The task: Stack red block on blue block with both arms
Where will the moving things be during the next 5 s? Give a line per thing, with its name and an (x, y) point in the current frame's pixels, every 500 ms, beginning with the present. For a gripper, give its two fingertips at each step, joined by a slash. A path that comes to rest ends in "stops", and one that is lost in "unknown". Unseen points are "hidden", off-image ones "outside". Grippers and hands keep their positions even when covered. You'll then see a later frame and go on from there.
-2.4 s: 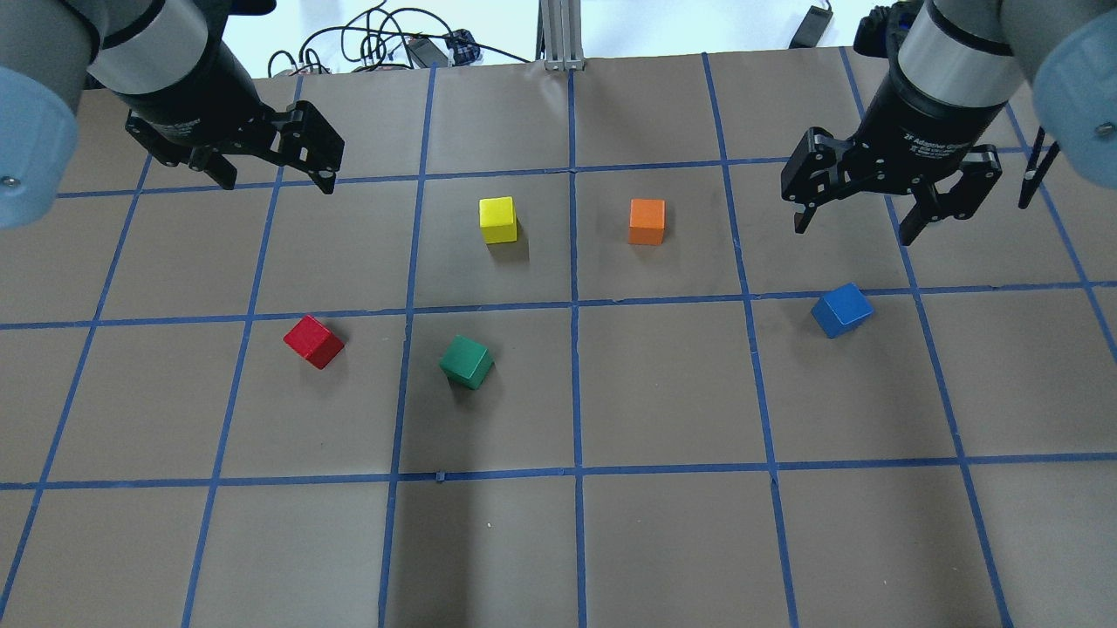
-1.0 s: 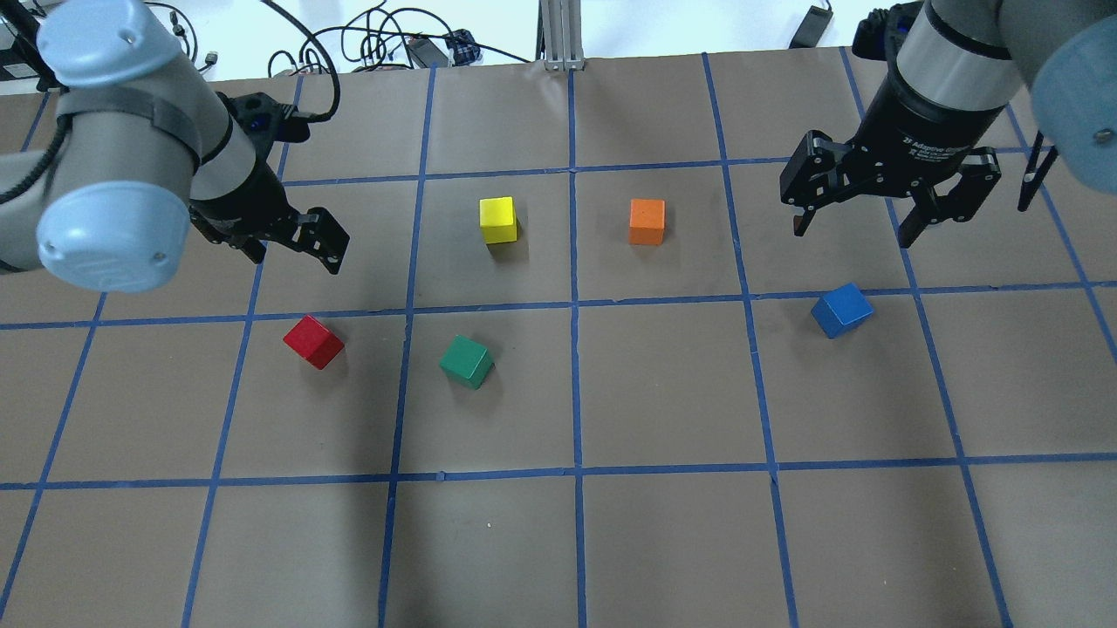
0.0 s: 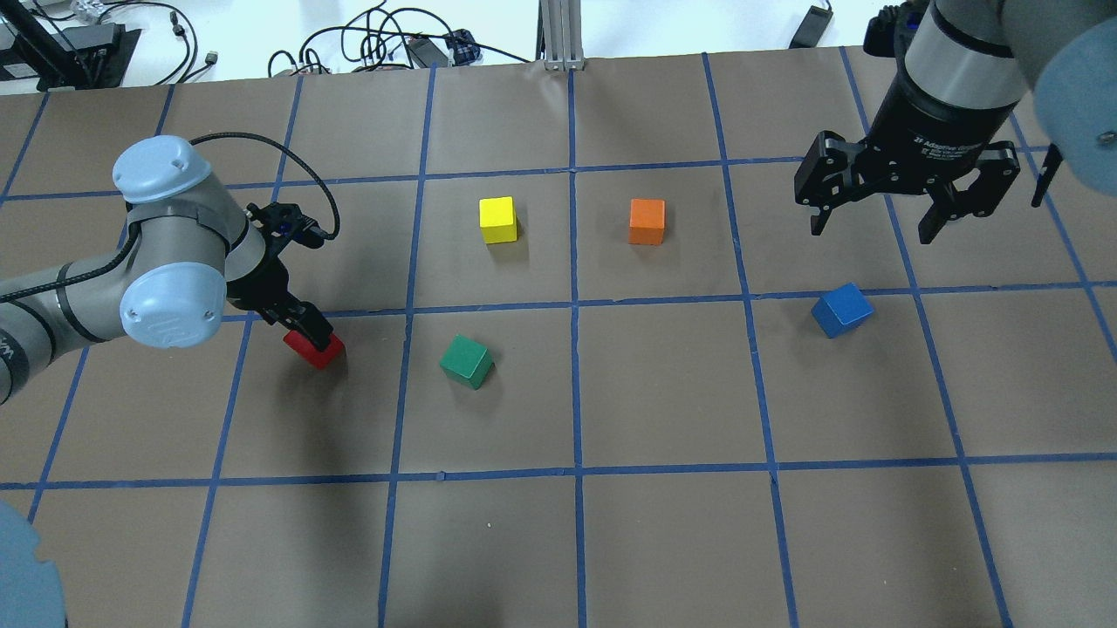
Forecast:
red block: (314, 342) (312, 339) (318, 325) (347, 280) (431, 266) (530, 282) (558, 297) stops
robot's left gripper: (279, 321)/(325, 344) (282, 339)/(328, 359) (300, 332)/(328, 344) (308, 289)/(338, 299) (421, 263)/(457, 264) (522, 297)/(558, 294) (542, 304)/(577, 302) (540, 297)/(583, 294) (488, 246)/(552, 242) (337, 196)/(415, 201) (244, 191)/(335, 196)
robot's right gripper: (818, 228)/(917, 236) (808, 226)/(906, 235) (808, 228)/(905, 237) (807, 229)/(905, 238) (808, 228)/(905, 238) (808, 228)/(906, 237) (808, 228)/(906, 237) (809, 229)/(906, 238) (809, 227)/(907, 235) (796, 210)/(889, 215) (702, 198)/(784, 202)

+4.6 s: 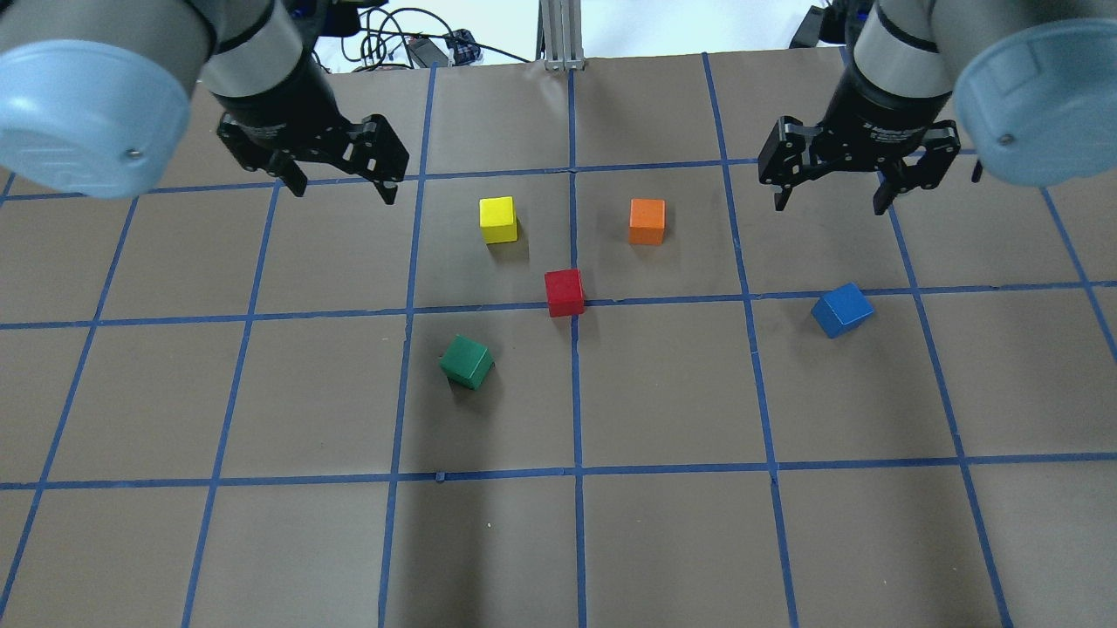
red block: (564, 293) (564, 293) (564, 293) (564, 293) (564, 293) (564, 293) (565, 290) (568, 278) (621, 232) (734, 212) (817, 232)
robot's left gripper: (305, 191)/(388, 196) (241, 191)/(331, 195) (241, 198)/(332, 200) (245, 212)/(335, 213) (248, 215)/(337, 216) (248, 215)/(338, 215) (245, 213)/(335, 212) (245, 207)/(336, 205) stops
robot's right gripper: (780, 203)/(870, 207) (681, 203)/(761, 205) (604, 233)/(675, 230) (563, 261)/(629, 258) (546, 277)/(608, 274) (536, 290)/(597, 287) (540, 295)/(595, 292) (552, 287)/(588, 284) (602, 235)/(642, 236) (716, 216)/(761, 216) (799, 236)/(844, 231)

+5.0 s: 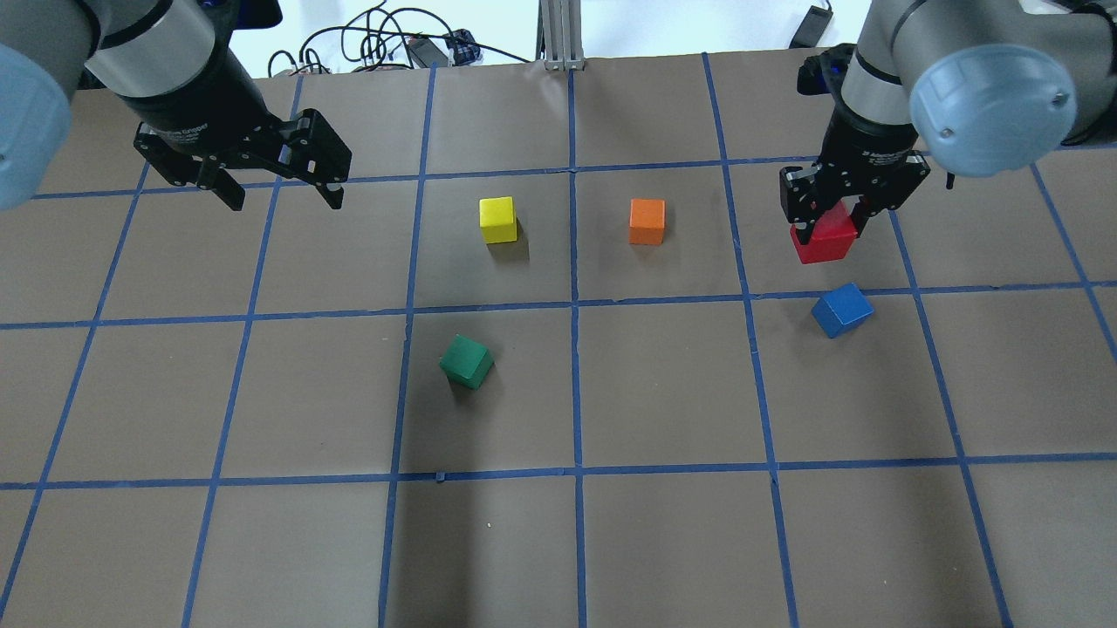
red block: (824, 234) (843, 255) (863, 276) (869, 282) (866, 280) (862, 282) (861, 284) (859, 292) stops
robot's right gripper: (804, 238)/(849, 232) (856, 259)/(898, 251) (859, 284)/(898, 275) (856, 288)/(894, 278) (854, 286)/(891, 276) (850, 286)/(887, 276) (849, 288)/(886, 278) (846, 301)/(882, 291) (843, 303)/(889, 290) (848, 285)/(913, 268) (883, 249)/(965, 239)

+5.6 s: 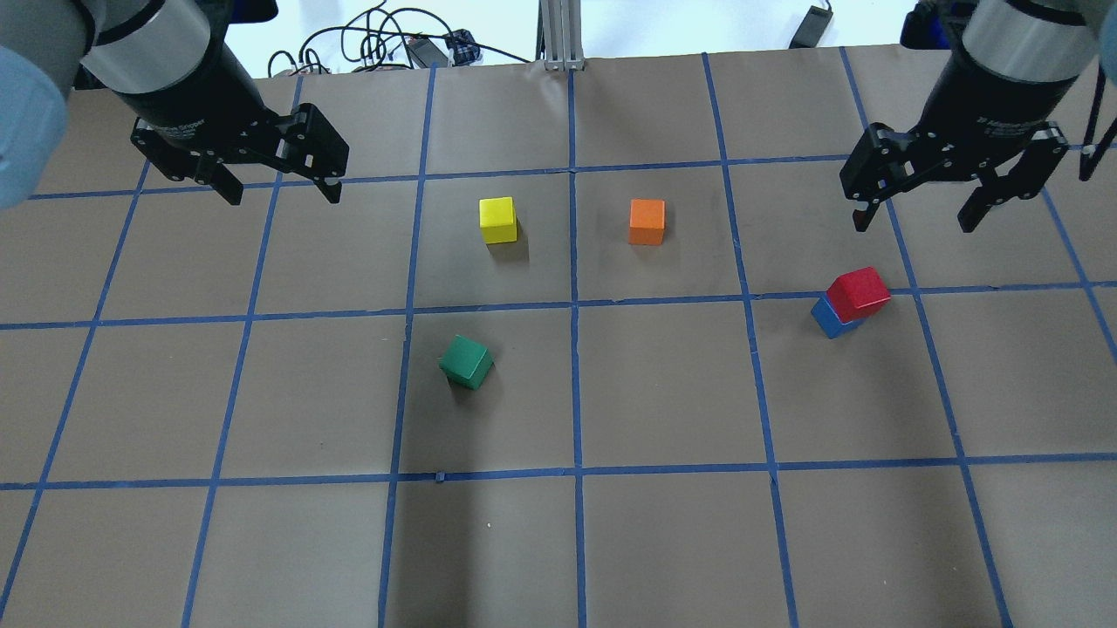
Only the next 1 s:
robot's right gripper: (863, 225)/(960, 225) (809, 238)/(904, 238) (795, 243)/(890, 243)

